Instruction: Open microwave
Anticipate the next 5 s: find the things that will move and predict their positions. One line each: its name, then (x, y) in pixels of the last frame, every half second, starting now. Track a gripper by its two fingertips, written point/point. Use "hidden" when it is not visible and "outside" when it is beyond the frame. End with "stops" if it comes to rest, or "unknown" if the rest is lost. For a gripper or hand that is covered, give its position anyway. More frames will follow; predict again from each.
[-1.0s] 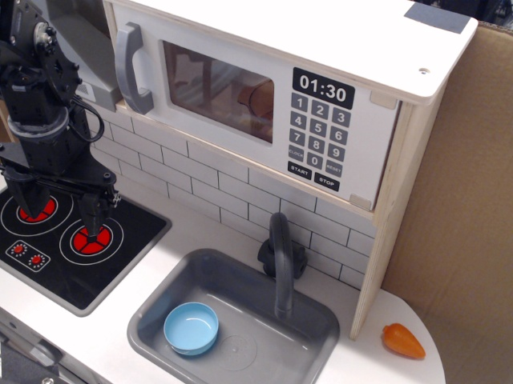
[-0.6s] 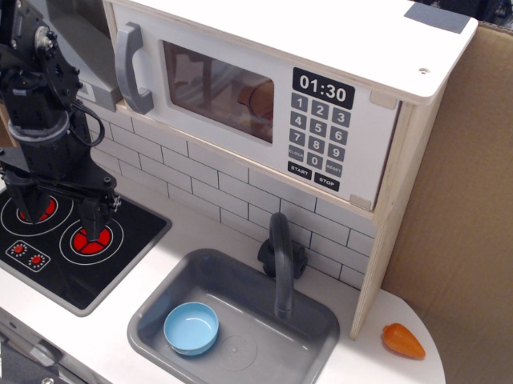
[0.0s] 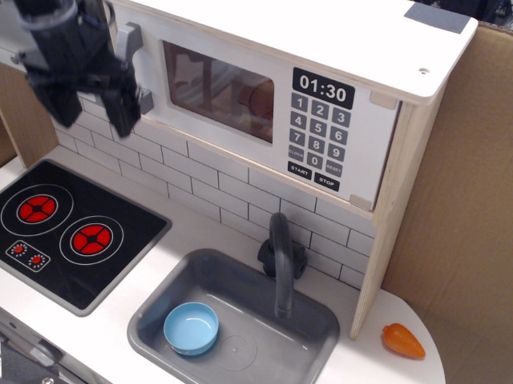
white microwave door with gray handle: (246, 106) (246, 106) (246, 106) (245, 107) (236, 119) (225, 136) (225, 136) (225, 135) (225, 134) (221, 152) (228, 198)
black robot gripper: (67, 126)/(124, 136) (86, 94)/(142, 103) (87, 76)/(139, 87) (100, 78)/(132, 87) (87, 103)/(104, 110) (48, 147)/(81, 159) (47, 116)/(100, 122) (97, 63)/(155, 58) (86, 59)/(144, 54) (93, 113)/(156, 120) (132, 157)/(199, 167)

